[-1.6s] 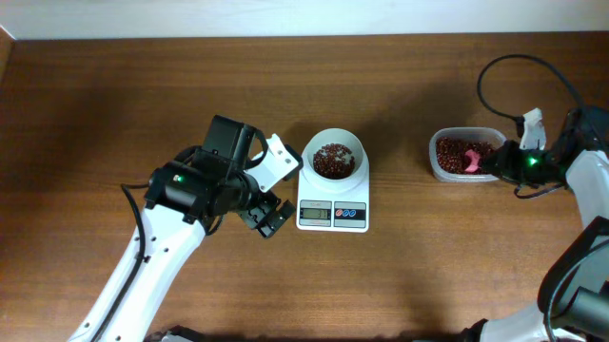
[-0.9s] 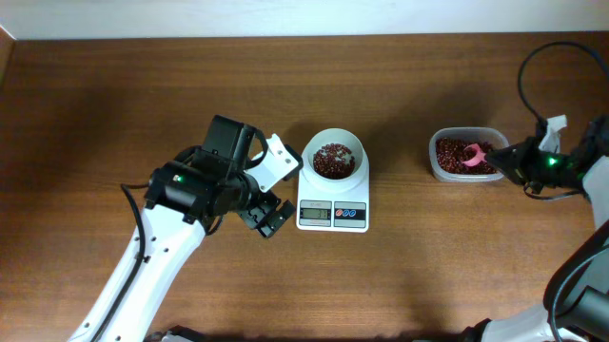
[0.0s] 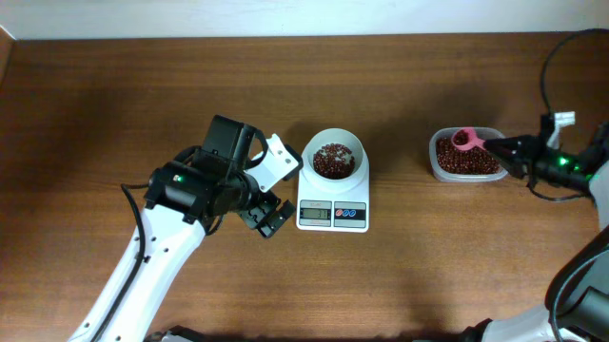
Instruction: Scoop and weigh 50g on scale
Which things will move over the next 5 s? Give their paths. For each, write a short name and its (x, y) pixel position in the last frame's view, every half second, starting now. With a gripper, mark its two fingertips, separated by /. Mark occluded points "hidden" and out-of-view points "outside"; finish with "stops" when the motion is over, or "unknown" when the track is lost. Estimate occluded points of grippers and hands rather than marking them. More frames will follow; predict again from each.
pink scoop: (470, 141) (418, 144) (387, 147) (372, 150) (356, 153) (349, 154) (347, 153) (343, 154) stops
robot's right gripper: (484, 144)/(484, 144) (426, 144)/(426, 145) (398, 148)/(399, 149) (391, 150)/(391, 150) (368, 154)/(369, 154) (364, 155)/(364, 155) (364, 154)/(364, 154) (354, 155)/(354, 155) stops

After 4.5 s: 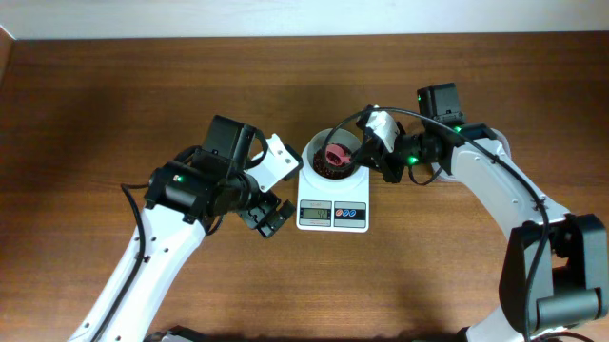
pink scoop: (340, 156) (340, 153) (340, 149) (337, 142) (386, 135) (466, 126) (471, 154) (462, 157) (457, 155) (478, 148) (477, 148)
robot's right gripper: (353, 157)/(353, 157) (354, 156)/(354, 156) (354, 152)/(354, 152) (353, 146)/(354, 146) (371, 148)/(371, 147) (476, 137)/(476, 137) (479, 156)/(479, 156) (468, 157)/(468, 157) (466, 155)/(466, 155) (490, 151)/(490, 151) (490, 151)/(490, 151)

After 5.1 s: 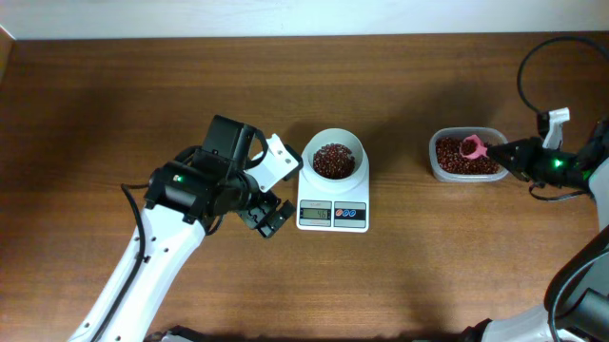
pink scoop: (477, 148) (475, 147) (474, 146) (457, 135) (391, 140) (352, 145) (342, 152) (337, 158) stops
robot's right gripper: (490, 152)/(490, 152) (492, 156)/(492, 157) (490, 153)/(490, 153) (472, 139)/(472, 140) (401, 137)/(401, 137) (365, 144)/(365, 144) (352, 160)/(352, 159) (352, 161)/(353, 160) (358, 158)/(358, 158) (358, 157)/(358, 157) (354, 164)/(354, 164)

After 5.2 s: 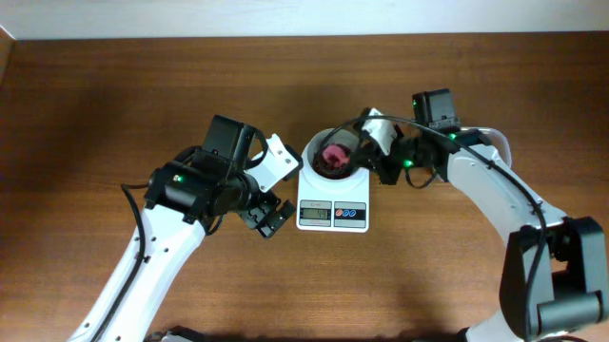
pink scoop: (338, 157) (342, 149) (341, 150) (341, 150) (345, 144) (337, 138) (351, 143) (349, 146) (345, 151) (336, 157) (338, 154)
robot's right gripper: (353, 158)/(353, 157) (355, 152)/(356, 152) (355, 152)/(355, 152) (355, 152)/(355, 152) (360, 145)/(361, 145) (346, 138)/(347, 138) (363, 144)/(363, 144) (354, 152)/(354, 152) (357, 151)/(357, 151) (345, 160)/(346, 160) (339, 163)/(339, 163)

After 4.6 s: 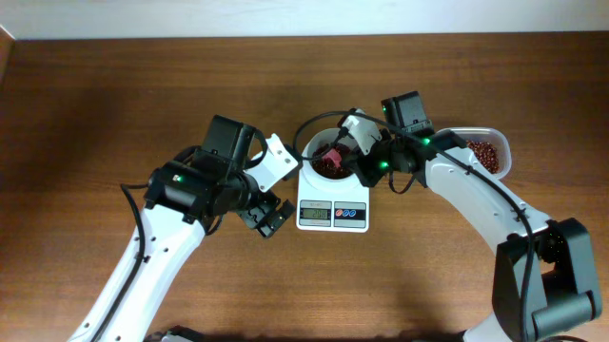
pink scoop: (334, 158) (340, 153) (349, 144) (350, 142) (349, 142) (346, 143) (343, 145) (352, 140) (360, 135) (383, 133) (433, 137)
robot's right gripper: (344, 162)/(344, 162) (343, 159)/(343, 159) (356, 144)/(357, 143) (360, 144)/(360, 144) (358, 144)/(358, 144) (354, 145)/(355, 145) (351, 148)/(351, 147) (357, 144)/(357, 144) (366, 138)/(366, 138) (400, 128)/(400, 128) (447, 136)/(447, 136)

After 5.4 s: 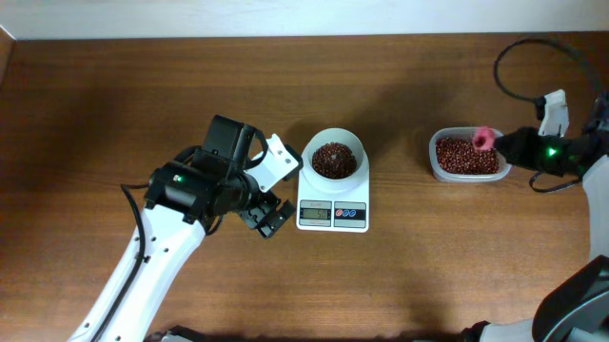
pink scoop: (487, 140) (493, 128) hidden hidden hidden hidden hidden hidden (579, 261) (544, 247) (509, 233)
robot's right gripper: (497, 143)/(497, 143) (500, 130)/(500, 130) (507, 140)/(507, 140) (520, 104)/(520, 104) (562, 142)/(562, 143) (560, 186)/(560, 187) (525, 213)/(525, 213) (570, 238)/(570, 238) (600, 333)/(600, 334) (505, 246)/(505, 247) (490, 234)/(490, 235)

